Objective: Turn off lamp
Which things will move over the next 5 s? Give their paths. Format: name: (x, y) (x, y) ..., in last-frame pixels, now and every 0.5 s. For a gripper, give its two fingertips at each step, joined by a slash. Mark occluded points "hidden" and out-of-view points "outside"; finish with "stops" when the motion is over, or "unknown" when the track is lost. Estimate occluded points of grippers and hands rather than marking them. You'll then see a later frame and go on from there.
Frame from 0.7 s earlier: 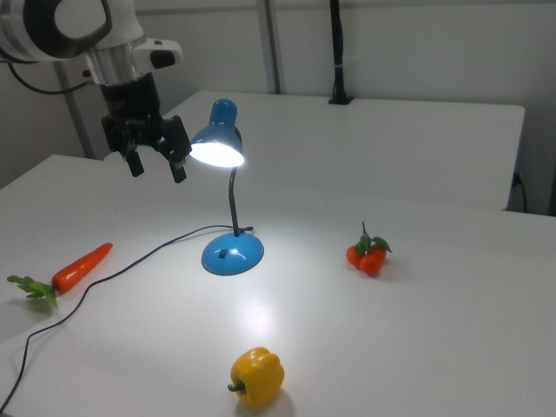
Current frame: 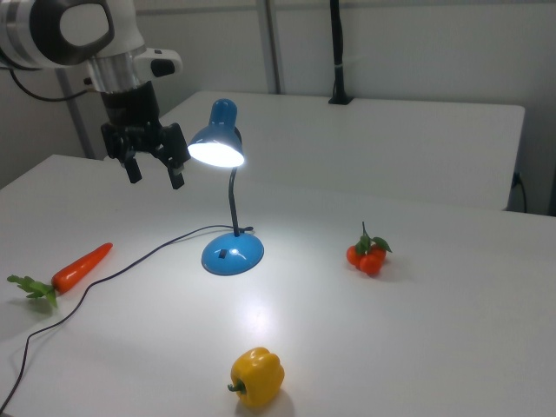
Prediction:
robot gripper: (135, 181)/(178, 187) (145, 188)/(173, 192) (154, 194)/(166, 196) (165, 206)/(170, 205) (184, 229)/(188, 229) (201, 250)/(205, 249) (210, 254)/(214, 252) (219, 257)/(222, 255) (219, 257)/(223, 255) (213, 259)/(217, 258) (200, 265)/(204, 264)

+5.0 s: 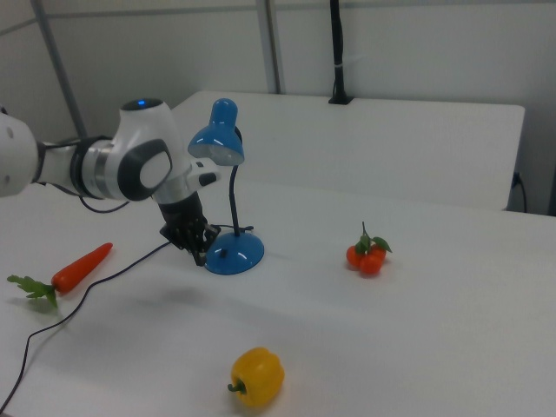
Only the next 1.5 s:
robot gripper: (199, 265)/(203, 264) (177, 236)/(182, 235) (156, 207)/(160, 207) (139, 185)/(143, 184)

